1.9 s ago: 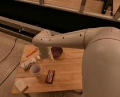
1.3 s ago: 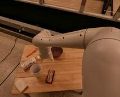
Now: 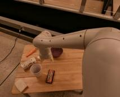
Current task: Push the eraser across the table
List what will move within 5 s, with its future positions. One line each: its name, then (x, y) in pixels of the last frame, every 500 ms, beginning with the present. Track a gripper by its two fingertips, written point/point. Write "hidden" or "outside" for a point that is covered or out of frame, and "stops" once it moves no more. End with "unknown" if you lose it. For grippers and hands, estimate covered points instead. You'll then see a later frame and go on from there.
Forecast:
black eraser with orange label: (50, 76) (50, 76) (50, 76) (50, 76) (50, 76) (50, 76) (50, 76) (50, 76) (50, 77) (51, 79) (51, 80)
robot's right gripper: (42, 64)/(53, 63) (44, 67)/(55, 66) (46, 69)/(54, 67) (50, 68)/(52, 67) (51, 66)/(52, 66) (51, 67)/(52, 67) (51, 68)/(52, 68) (51, 69)/(52, 69) (51, 69)/(52, 69) (50, 71)/(51, 71) (52, 76)/(52, 75)

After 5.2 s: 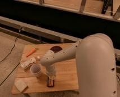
black eraser with orange label: (51, 80) (51, 80) (51, 80) (51, 80) (51, 80) (51, 81) (51, 82) (51, 82) (51, 83) (51, 85) (51, 88)
robot's right gripper: (53, 79)/(54, 79) (50, 73)/(51, 73) (49, 71)/(50, 70) (50, 70)/(51, 70) (52, 71)/(53, 70) (52, 73)/(53, 72) (53, 75)/(54, 75) (51, 74)/(52, 73) (51, 73)/(52, 72) (52, 75)/(52, 75) (54, 81)/(54, 81)

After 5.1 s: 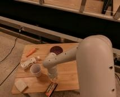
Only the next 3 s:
black eraser with orange label: (51, 89) (51, 89) (51, 89) (51, 89) (55, 92) (58, 95) (62, 95)
robot's right gripper: (54, 82)/(55, 82) (55, 81)/(56, 80) (53, 77)/(54, 77) (52, 78)/(52, 78) (55, 82)/(55, 82) (58, 87)/(59, 87) (58, 85)/(59, 85)

